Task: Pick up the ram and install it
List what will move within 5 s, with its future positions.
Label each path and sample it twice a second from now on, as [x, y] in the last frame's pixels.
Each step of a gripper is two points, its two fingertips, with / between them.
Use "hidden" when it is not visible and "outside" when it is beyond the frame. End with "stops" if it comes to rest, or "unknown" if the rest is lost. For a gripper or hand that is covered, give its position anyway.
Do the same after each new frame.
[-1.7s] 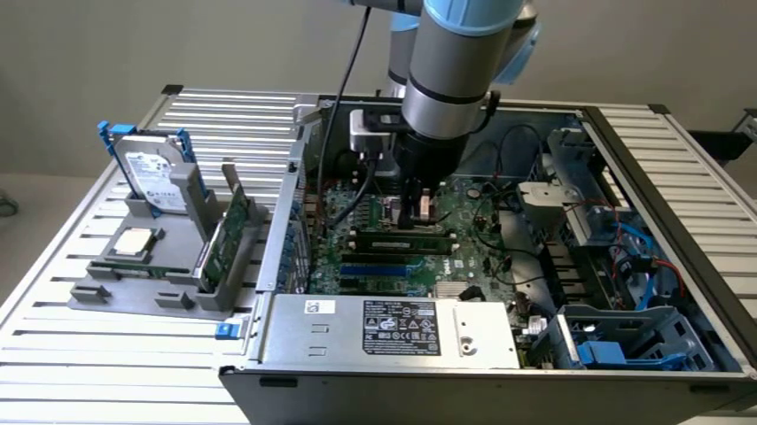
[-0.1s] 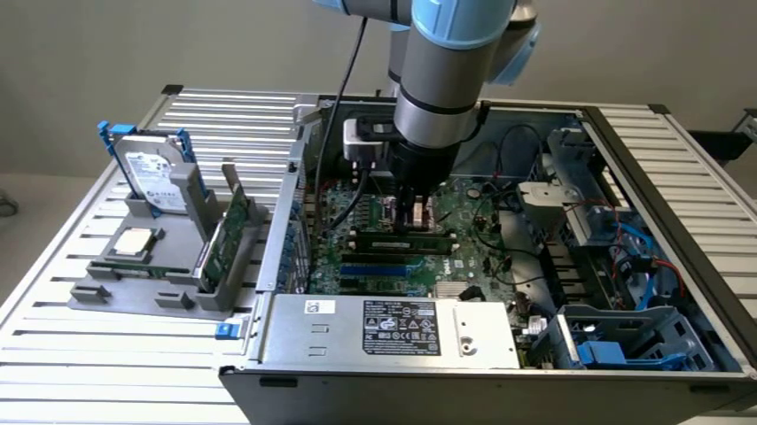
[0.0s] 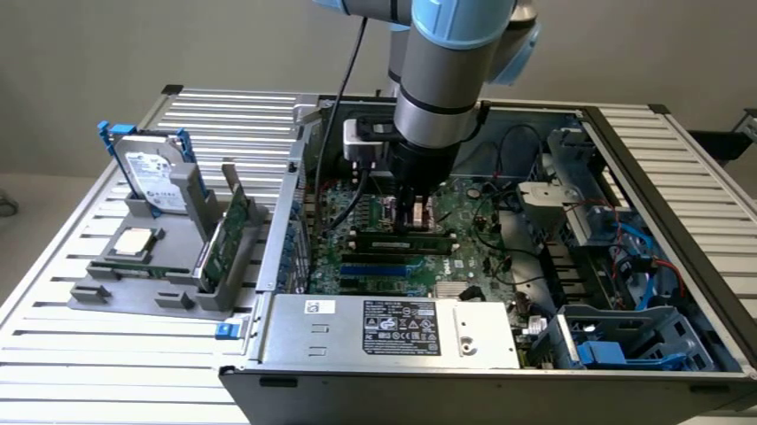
gripper: [400, 231]/[400, 231] [400, 231]/[400, 231] [400, 232]/[400, 233] [399, 233]/[399, 234] [399, 235]/[399, 235] [399, 235]/[399, 236] [400, 226]/[401, 226] [404, 221]/[404, 221] [407, 217]/[407, 218] stops

